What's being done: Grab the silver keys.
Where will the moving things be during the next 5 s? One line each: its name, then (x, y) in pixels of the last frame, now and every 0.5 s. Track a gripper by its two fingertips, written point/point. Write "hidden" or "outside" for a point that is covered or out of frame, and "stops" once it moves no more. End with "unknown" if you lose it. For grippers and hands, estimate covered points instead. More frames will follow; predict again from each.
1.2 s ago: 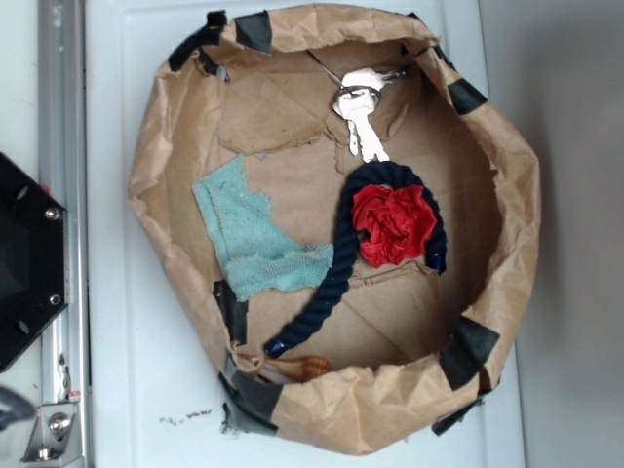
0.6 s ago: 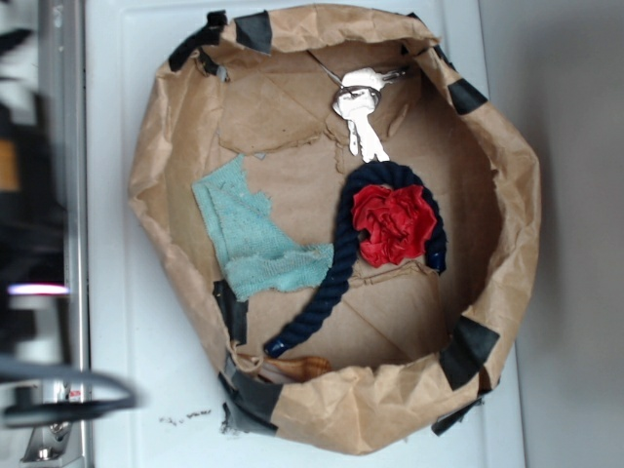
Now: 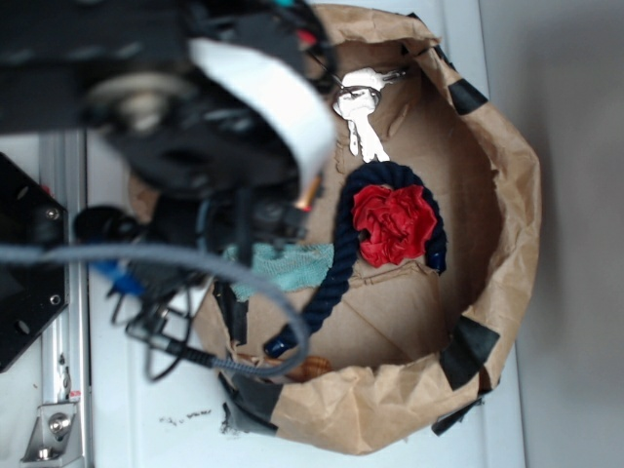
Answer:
robot's right gripper: (249, 183)/(204, 298) (398, 155)/(319, 250) (409, 181)/(330, 257) (384, 144)/(317, 217) (384, 144)/(317, 218) (402, 131)/(337, 201) (402, 129)/(336, 196) (407, 118)/(343, 186) (397, 95)/(339, 163) (371, 92)/(312, 154) (384, 92)/(327, 155)

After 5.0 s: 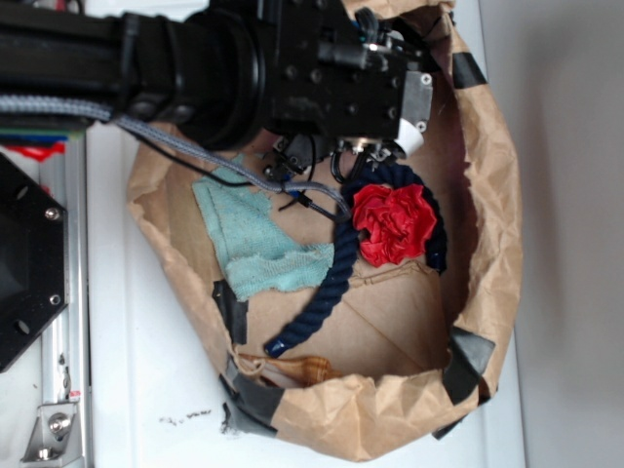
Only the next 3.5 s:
robot's right gripper: (384, 92)/(327, 155) (374, 101)/(340, 141) (364, 109)/(349, 127) (366, 108)/(351, 126) (356, 126)/(341, 146) (350, 191)/(332, 216) (332, 209)/(318, 233) (329, 212)/(315, 234)

